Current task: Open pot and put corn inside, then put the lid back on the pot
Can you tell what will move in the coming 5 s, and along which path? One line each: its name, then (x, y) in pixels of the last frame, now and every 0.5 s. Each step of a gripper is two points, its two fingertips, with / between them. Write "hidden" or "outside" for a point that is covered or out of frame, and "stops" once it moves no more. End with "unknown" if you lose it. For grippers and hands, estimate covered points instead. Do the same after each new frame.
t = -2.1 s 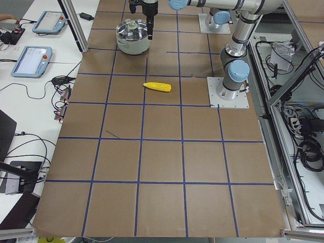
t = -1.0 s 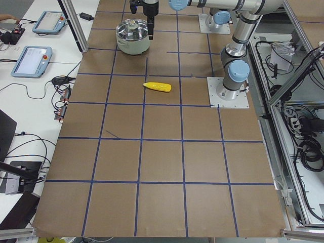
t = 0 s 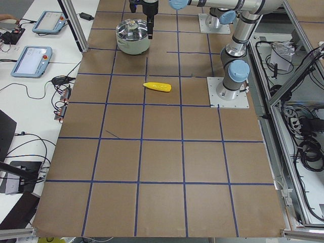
glass pot lid: (132, 29) (132, 29) (132, 29) (132, 29) (132, 29) (133, 27) (134, 19) (134, 13) hidden hidden hidden
robot's left gripper: (150, 39)/(151, 29) (150, 39)/(151, 29) (151, 39)/(151, 29) (151, 40)/(151, 29) (151, 40)/(151, 30) (151, 40)/(151, 30) (151, 40)/(151, 30) (153, 53)/(154, 43) (161, 81)/(161, 70) (163, 90)/(164, 80) (161, 92)/(163, 84)
robot's right gripper: (137, 8)/outside (134, 23)/(136, 16) (133, 25)/(135, 18) (132, 27)/(133, 20) (132, 28)/(133, 21) (133, 27)/(134, 23) (135, 19)/(136, 14) outside outside outside outside

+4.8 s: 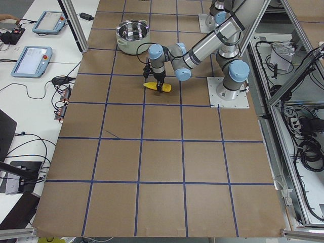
yellow corn cob: (158, 87) (151, 76) (144, 65) (137, 54) (128, 36) (128, 31) (130, 33) (132, 37) stops
robot's left gripper: (161, 92)/(163, 82) (160, 91)/(161, 86) (153, 82)/(154, 78) (142, 58)/(142, 55) (132, 36)/(131, 34) (132, 32)/(131, 30) (135, 34)/(134, 31) (135, 35)/(132, 26) (133, 39)/(132, 30) (143, 47)/(144, 37) (153, 42)/(155, 32)
robot's right gripper: outside outside outside outside outside outside outside outside outside (138, 4)/(138, 0) (134, 16)/(134, 12)

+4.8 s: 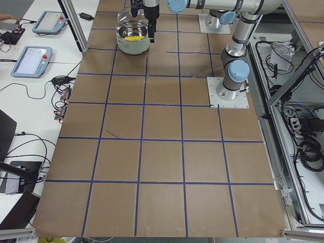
glass pot lid: (133, 17) (132, 21) (132, 25) (132, 26) stops
robot's left gripper: (151, 44)/(152, 34) (153, 39)/(154, 29) (152, 36)/(153, 26) (151, 38)/(151, 28) stops
robot's right gripper: (135, 12)/(135, 8) (133, 20)/(133, 15) (132, 24)/(132, 20) stops

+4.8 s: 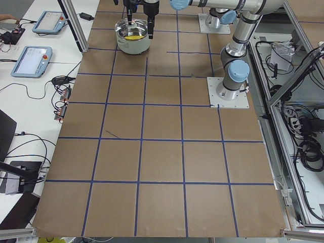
robot's right gripper: (131, 25)/(131, 22) (131, 26)/(131, 22) (131, 25)/(131, 22) (131, 25)/(131, 20) (131, 25)/(131, 20) (132, 26)/(132, 21) (133, 25)/(133, 22) (133, 26)/(133, 22) (131, 25)/(131, 20) (129, 14)/(129, 9) outside

